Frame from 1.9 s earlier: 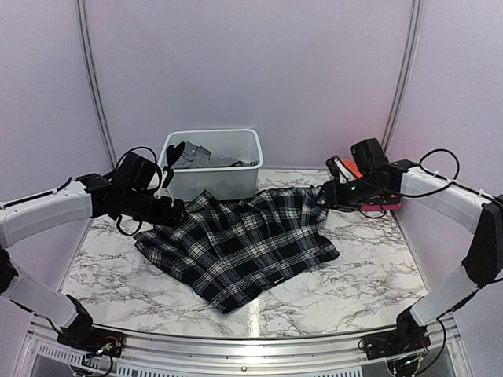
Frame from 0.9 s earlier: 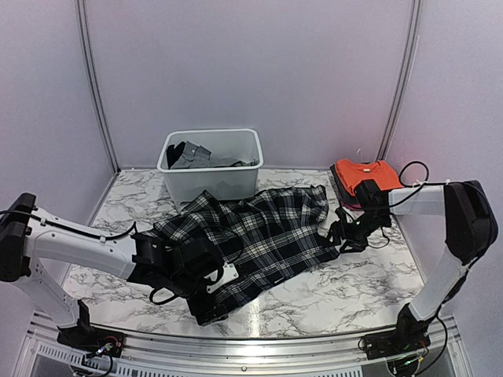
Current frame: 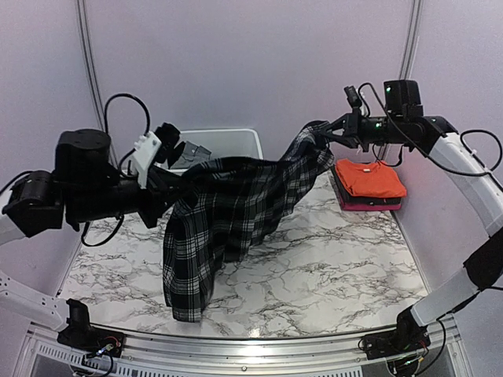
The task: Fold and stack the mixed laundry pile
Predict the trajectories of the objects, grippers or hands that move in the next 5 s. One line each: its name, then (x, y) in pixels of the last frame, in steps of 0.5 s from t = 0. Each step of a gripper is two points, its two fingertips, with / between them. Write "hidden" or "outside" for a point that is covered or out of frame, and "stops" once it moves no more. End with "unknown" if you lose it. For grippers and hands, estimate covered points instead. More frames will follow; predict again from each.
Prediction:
black and white plaid skirt: (229, 210) (215, 168) (228, 217) (244, 243) (260, 269) (258, 287) (244, 287) (237, 283) (237, 283) (234, 270) (234, 267)
robot's left gripper: (191, 185)/(192, 186) (157, 122)/(158, 122) (191, 252)/(192, 253) (262, 312)/(267, 330) (227, 222)/(252, 239) (222, 286)/(228, 293) (199, 291)/(212, 299) (224, 284)/(239, 308) (208, 342)/(213, 357) (206, 305)/(207, 306) (204, 294)/(205, 295)
robot's right gripper: (321, 133)/(321, 133) (284, 93)/(284, 93) (319, 195)/(319, 195) (353, 238)/(357, 240) (337, 211)/(350, 215) (314, 251)/(325, 251) (264, 230)/(275, 227) (280, 228)/(292, 226) (289, 313)/(301, 298) (277, 335)/(284, 312) (277, 315)/(281, 306)

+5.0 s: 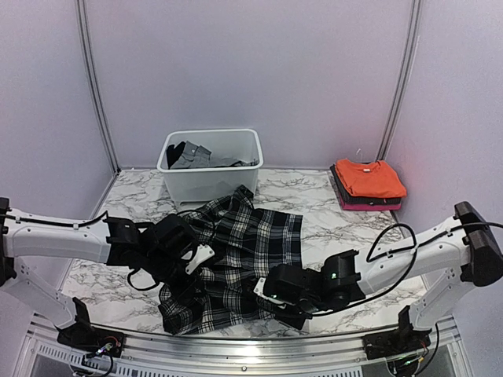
black and white plaid skirt: (234, 267) (236, 263) (237, 258) (237, 256) (234, 263) (236, 255) (236, 254) (221, 263) stops
robot's left gripper: (204, 294)/(204, 294) (189, 285)/(189, 285) (227, 194)/(229, 197) (208, 185)/(229, 198) (182, 232)/(205, 247) (192, 244)/(214, 261) (189, 248)/(212, 265) (167, 230)/(193, 240) (171, 211)/(199, 207) (237, 278)/(265, 278) (239, 284)/(260, 283)
robot's right gripper: (277, 312)/(280, 306) (259, 334)/(259, 334) (286, 249)/(286, 249) (293, 268)/(293, 268) (272, 281)/(272, 281) (279, 272)/(283, 271) (290, 271)/(298, 270) (247, 303)/(258, 302) (281, 276)/(293, 279) (275, 289)/(282, 291) (269, 288)/(276, 291)

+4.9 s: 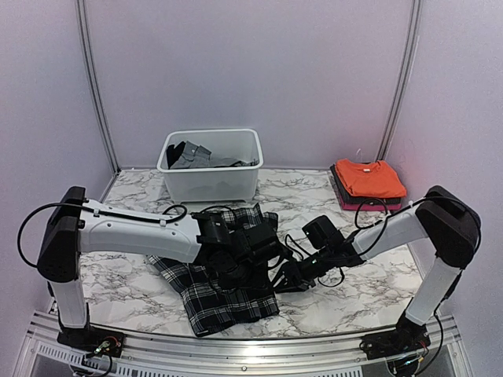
black and white plaid skirt: (221, 263) (222, 262) (225, 262) (228, 261) (227, 260) (226, 260) (225, 260) (229, 268) (232, 276) (238, 272) (244, 262)
robot's left gripper: (240, 282)/(262, 281) (256, 280)/(256, 280) (266, 277)/(266, 277) (267, 283)/(267, 283) (270, 280)/(270, 280) (230, 266)/(249, 262) (228, 310)/(237, 308) (257, 228)/(270, 227) (240, 236)/(252, 235) (208, 202)/(236, 202) (187, 268)/(209, 263)
robot's right gripper: (269, 288)/(276, 290) (270, 294)/(271, 295) (269, 295)/(270, 295) (280, 296)/(287, 299) (268, 291)/(273, 295) (272, 294)/(272, 295) (274, 296)/(274, 296) (284, 310)/(284, 310) (289, 316)/(289, 316) (280, 303)/(280, 303) (282, 296)/(283, 296)

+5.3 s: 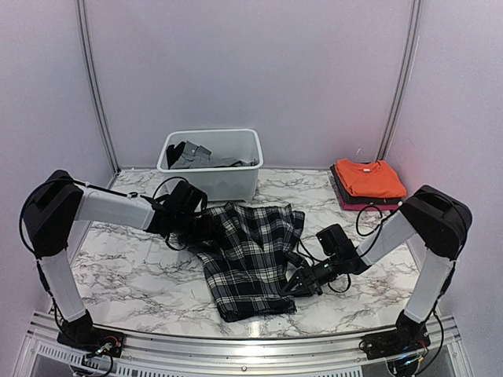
black and white plaid skirt: (248, 256) (239, 251) (235, 247) (237, 250) (242, 262) (241, 275) (242, 292) (245, 292) (243, 291) stops
robot's left gripper: (200, 235)/(224, 232) (228, 254)/(257, 278) (241, 281)/(263, 308) (247, 294)/(247, 294) (246, 315)/(246, 315) (250, 304)/(250, 304) (247, 290)/(247, 291) (250, 302)/(250, 303) (246, 271)/(246, 272) (240, 252)/(242, 267) (194, 197)/(226, 210)
robot's right gripper: (281, 294)/(282, 294) (276, 274)/(276, 274) (276, 271)/(276, 271) (280, 271)/(285, 279) (270, 214)/(276, 220) (248, 281)/(251, 284) (253, 318)/(256, 318) (244, 238)/(250, 239) (241, 272)/(245, 272) (251, 245)/(259, 247) (280, 208)/(289, 213)

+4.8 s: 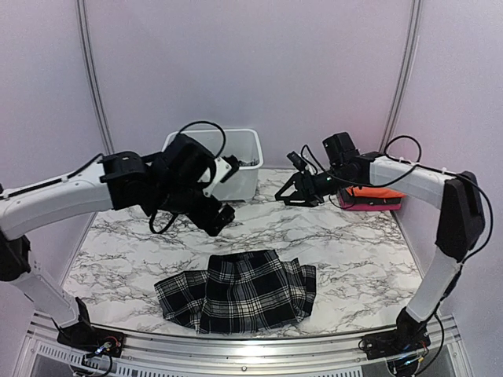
black and white plaid skirt: (240, 293) (240, 293) (240, 294) (240, 296) (240, 279) (240, 269) (241, 269) (242, 269) (244, 268) (247, 267) (257, 265)
robot's left gripper: (206, 195)/(233, 220) (188, 256)/(217, 262) (214, 270)/(228, 272) (216, 273)/(218, 273) (220, 262)/(223, 261) (209, 219)/(237, 216) (229, 270)/(251, 260) (205, 259)/(229, 248) (163, 281)/(189, 267) (185, 281)/(209, 267) (215, 276)/(238, 264)
robot's right gripper: (276, 198)/(285, 203) (280, 258)/(290, 260) (271, 270)/(279, 270) (276, 271)/(276, 271) (274, 261)/(275, 261) (280, 227)/(292, 227) (264, 265)/(272, 271) (281, 245)/(290, 251) (313, 270)/(330, 280) (294, 259)/(303, 270) (281, 258)/(294, 267)

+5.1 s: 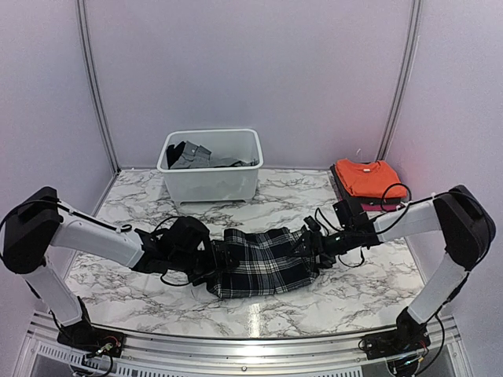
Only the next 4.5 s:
black and white plaid skirt: (260, 264) (264, 263) (271, 257) (276, 250) (279, 231) (295, 205) (311, 173) (330, 164) (347, 163) (358, 170)
robot's left gripper: (216, 276)/(239, 264) (213, 277)/(236, 263) (230, 273)/(250, 262) (244, 271)/(258, 264) (234, 265)/(260, 254) (223, 265)/(249, 255) (222, 264)/(248, 255) (219, 261)/(245, 252) stops
robot's right gripper: (289, 254)/(304, 263) (315, 265)/(331, 280) (295, 253)/(305, 265) (292, 257)/(295, 260) (304, 230)/(305, 231) (322, 201)/(324, 201) (332, 162)/(334, 162) (349, 152)/(351, 152) (379, 151)/(381, 151) (384, 174)/(389, 176)

